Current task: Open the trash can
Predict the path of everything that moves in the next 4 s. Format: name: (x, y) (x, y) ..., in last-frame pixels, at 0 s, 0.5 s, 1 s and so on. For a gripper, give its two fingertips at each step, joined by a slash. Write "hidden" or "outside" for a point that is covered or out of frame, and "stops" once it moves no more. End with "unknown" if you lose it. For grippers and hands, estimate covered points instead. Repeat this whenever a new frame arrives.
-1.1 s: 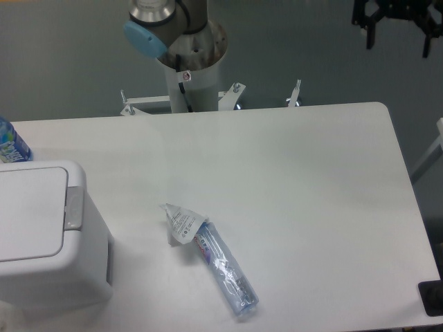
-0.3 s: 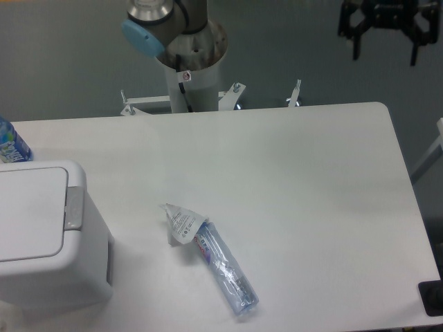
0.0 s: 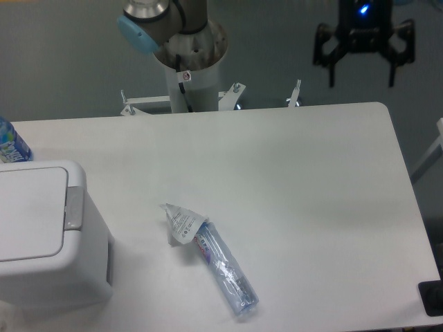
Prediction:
gripper: (386, 84)/(331, 86) (320, 130)/(267, 137) (237, 168)/(184, 171) (185, 203)/(129, 204) (147, 211)/(89, 209) (136, 216)/(79, 214) (134, 219)/(77, 217) stops

